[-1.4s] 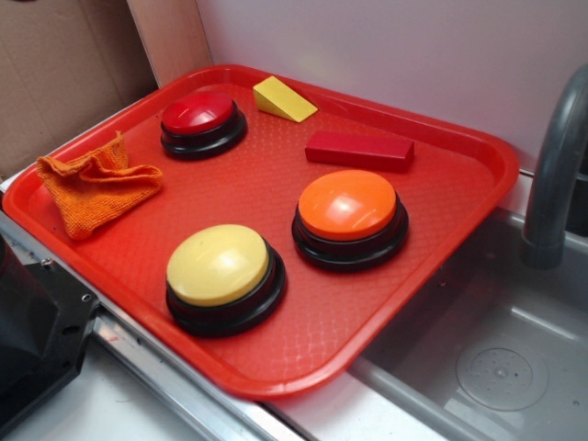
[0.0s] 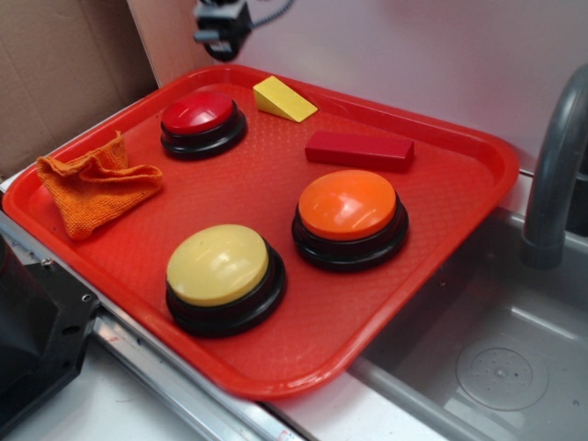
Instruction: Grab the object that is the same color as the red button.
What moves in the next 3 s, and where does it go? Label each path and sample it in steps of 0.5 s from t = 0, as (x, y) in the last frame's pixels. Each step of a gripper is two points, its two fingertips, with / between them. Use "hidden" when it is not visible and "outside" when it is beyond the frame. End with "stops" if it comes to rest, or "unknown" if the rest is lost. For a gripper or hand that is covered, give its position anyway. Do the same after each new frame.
red rectangular block: (359, 151) (359, 151) (359, 151) (360, 151) (361, 151) (345, 142) (255, 105)
robot's right gripper: outside/(242, 48) (315, 68)/(290, 110) (333, 116)/(307, 158) (351, 122)/(329, 168) (345, 136)/(328, 176) (346, 145)/(334, 172) (238, 105)/(243, 130)

